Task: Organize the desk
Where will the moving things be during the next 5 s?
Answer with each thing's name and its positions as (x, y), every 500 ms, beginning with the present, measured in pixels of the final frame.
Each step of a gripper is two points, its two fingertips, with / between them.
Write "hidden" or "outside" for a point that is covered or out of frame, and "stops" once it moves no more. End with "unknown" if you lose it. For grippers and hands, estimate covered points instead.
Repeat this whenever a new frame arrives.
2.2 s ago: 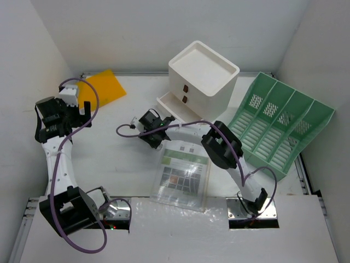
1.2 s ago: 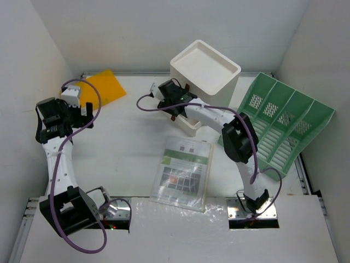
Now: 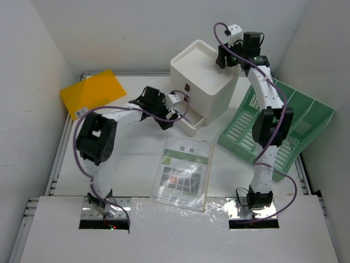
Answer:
white drawer with brown handle: (183, 113) (185, 111) (192, 107) (195, 106) (194, 108) (196, 107) stops
robot's left gripper: (164, 112)/(172, 126) (170, 107)/(180, 118) (177, 102)/(189, 112) (177, 109)/(189, 118) (175, 113)/(176, 120) (176, 99)/(178, 107) (177, 95)/(183, 106) (161, 88)/(170, 100) (152, 111)/(161, 124) (153, 118)/(162, 130) (152, 138)/(159, 148)
robot's right gripper: (217, 61)/(228, 56) (220, 60)/(222, 59) (223, 59)/(224, 57) (222, 58)/(224, 57) (221, 58)/(222, 57) (221, 58)/(223, 57) (223, 58)/(225, 57) (227, 58)/(239, 53) (207, 128)/(220, 124) (206, 166)/(219, 164) (199, 159)/(205, 158)

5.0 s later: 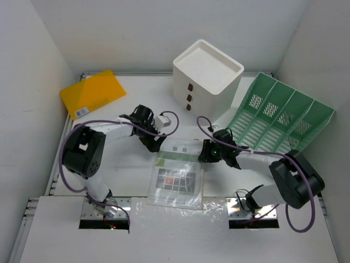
clear document pouch: (177, 174) (171, 175) (171, 175) (171, 175) (174, 176) (178, 172) (193, 136) (237, 76) (282, 47) (281, 57) (269, 80)
robot's left gripper: (151, 140)/(159, 151) (155, 129)/(162, 143) (170, 121)/(171, 138) (178, 138)/(175, 147) (175, 147)/(175, 148) (176, 139)/(175, 140) (151, 82)/(167, 97) (131, 81)/(153, 89) (127, 82)/(149, 89) (128, 84)/(150, 91) (128, 88)/(149, 95)
robot's right gripper: (199, 158)/(203, 158) (192, 152)/(192, 152) (187, 150)/(187, 150) (186, 151)/(186, 151) (185, 160)/(194, 146) (179, 152)/(180, 152) (196, 129)/(196, 129) (244, 66)/(245, 66) (264, 61)/(265, 61) (272, 65)/(273, 66) (269, 78)/(269, 78)

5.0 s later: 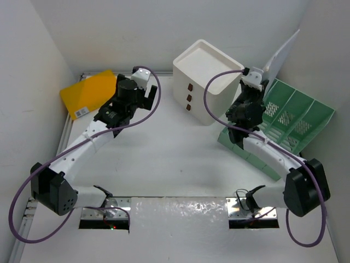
clear document pouch: (268, 82) (254, 93) (247, 98) stops
robot's left gripper: (128, 88)/(149, 95) (129, 89)/(150, 97) (126, 91)/(146, 99) (85, 105)/(103, 107) (70, 103)/(87, 97) (72, 114)/(86, 103) (68, 122)/(80, 110) (77, 116)/(86, 106) (74, 118)/(85, 107) (73, 120)/(83, 110) (81, 113)/(81, 113)
robot's right gripper: (268, 79)/(268, 79) (251, 95)/(252, 95) (238, 99)/(256, 104) (209, 90)/(231, 85) (202, 107)/(220, 101) (202, 109)/(220, 103) (201, 113)/(219, 106) (204, 113)/(222, 106) (206, 113)/(224, 106) (207, 114)/(225, 106) (210, 115)/(228, 108)

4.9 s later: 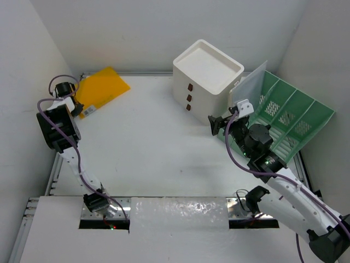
orange folder: (96, 92) (96, 92) (97, 93) (97, 93) (97, 93) (97, 92) (101, 99) (108, 110) (108, 114) (117, 112) (128, 109)
robot's left gripper: (80, 113)/(80, 113) (83, 115)/(84, 114) (94, 112)/(104, 116) (91, 118)/(101, 123) (90, 117)/(95, 120) (92, 118)/(93, 118) (99, 124)/(99, 124) (105, 139)/(105, 139) (107, 141)/(108, 142) (107, 141)/(108, 142) (92, 122)/(110, 132)
robot's right gripper: (209, 115)/(228, 107) (206, 118)/(224, 110) (202, 121)/(218, 111) (197, 123)/(213, 112) (194, 121)/(209, 109) (192, 121)/(207, 109) (172, 122)/(186, 113) (142, 112)/(156, 112) (126, 105)/(138, 110) (125, 109)/(128, 111) (133, 107)/(135, 107)

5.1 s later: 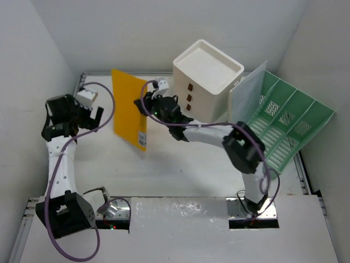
orange folder: (130, 108) (178, 53) (268, 55) (283, 79) (284, 68) (280, 69) (276, 87) (266, 99) (263, 106) stops
robot's left gripper: (81, 112)/(101, 120) (74, 112)/(96, 116) (78, 114)/(99, 117) (82, 120)/(102, 123) (83, 121)/(103, 124) (82, 121)/(102, 123) (82, 121)/(102, 124) (81, 121)/(101, 124) (81, 122)/(101, 125) (81, 123)/(101, 126) (89, 132)/(108, 135)
robot's right gripper: (136, 99)/(138, 99) (178, 59)/(180, 57) (264, 59)/(268, 59) (270, 83)/(272, 84) (275, 67)/(278, 68) (269, 72)/(272, 73) (271, 88)/(273, 89) (259, 101)/(261, 102) (258, 112)/(260, 113) (254, 104)/(276, 115) (233, 131)/(254, 133)

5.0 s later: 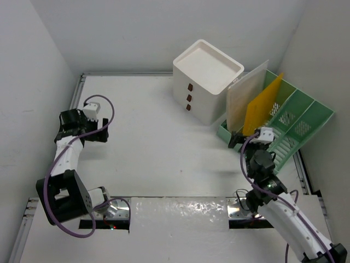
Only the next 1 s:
robot's left gripper: (89, 132)/(108, 135) (96, 139)/(114, 143) (96, 139)/(114, 143)
robot's right gripper: (233, 131)/(254, 133) (227, 138)/(247, 138) (226, 137)/(246, 136)

